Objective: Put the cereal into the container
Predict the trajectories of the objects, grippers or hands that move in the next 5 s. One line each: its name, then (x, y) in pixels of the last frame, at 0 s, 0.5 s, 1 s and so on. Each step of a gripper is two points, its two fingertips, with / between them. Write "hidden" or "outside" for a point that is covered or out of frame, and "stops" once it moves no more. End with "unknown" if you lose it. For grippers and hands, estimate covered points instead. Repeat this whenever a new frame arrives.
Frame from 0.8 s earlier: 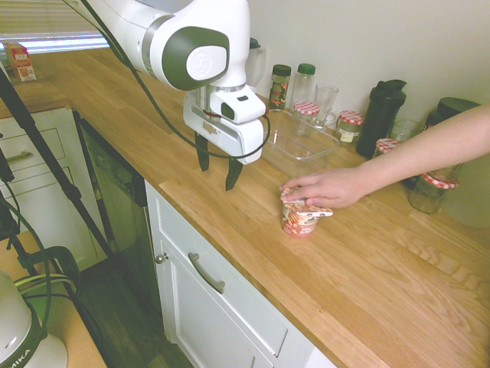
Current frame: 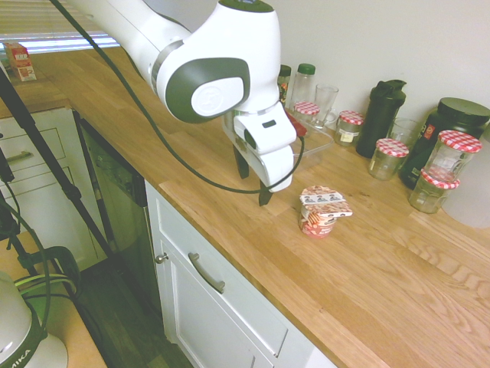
small red and white cereal cup: (322, 212) (322, 212) (323, 212) (332, 211) (341, 210) (345, 207) (344, 178) (324, 125) (308, 116) (290, 121) (289, 132)
gripper: (262, 202)/(244, 177) (290, 217)/(273, 190) (312, 232)/(296, 202) (333, 221)/(316, 194) (343, 221)/(324, 195) (341, 213)/(326, 193) (346, 186)/(333, 169) (308, 110)/(295, 101) (304, 112)/(293, 106) (288, 119)/(278, 113) (288, 129)/(278, 122)

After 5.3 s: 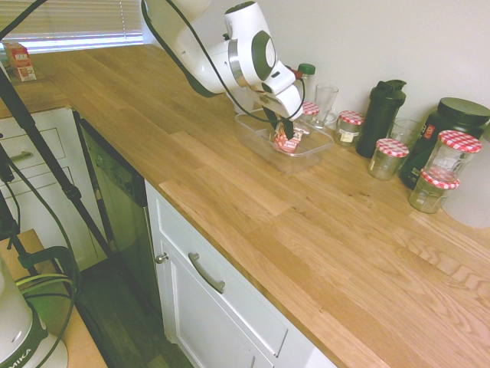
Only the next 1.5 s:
gripper: (289, 133)/(278, 126) (288, 132)/(276, 125) (274, 132)/(258, 120) (266, 121)/(249, 106)

